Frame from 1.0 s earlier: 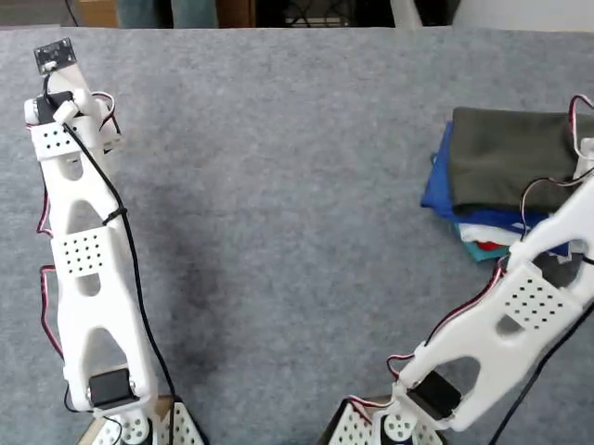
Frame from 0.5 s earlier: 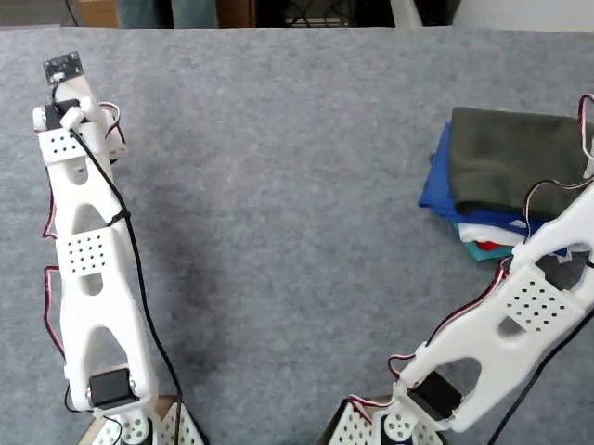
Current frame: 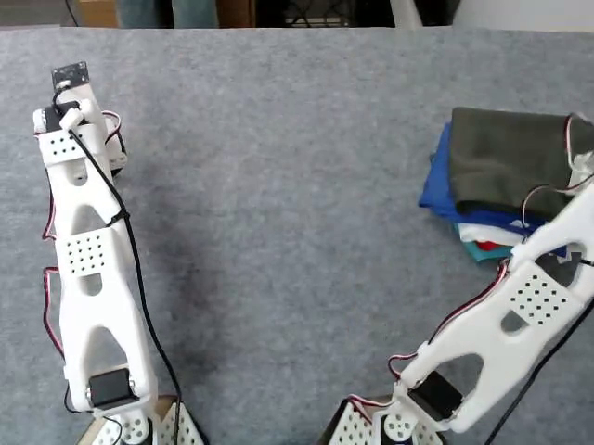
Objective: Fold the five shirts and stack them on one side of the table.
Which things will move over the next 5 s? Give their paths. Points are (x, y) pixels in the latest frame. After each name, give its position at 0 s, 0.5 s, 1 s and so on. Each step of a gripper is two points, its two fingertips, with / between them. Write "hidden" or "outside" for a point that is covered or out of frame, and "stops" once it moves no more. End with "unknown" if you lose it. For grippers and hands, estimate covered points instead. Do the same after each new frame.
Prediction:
left gripper: (114, 179)/(106, 181) (87, 120)/(78, 123) (46, 102)/(35, 105) (65, 187)/(53, 191) (125, 288)/(116, 289) (136, 327)/(127, 327) (135, 334)/(126, 334) stops
right gripper: (574, 189)/(592, 203) (577, 176)/(592, 189) (529, 143)/(547, 151) (435, 186)/(449, 188) (383, 270)/(394, 268) (359, 316)/(369, 313) (357, 327)/(367, 323) stops

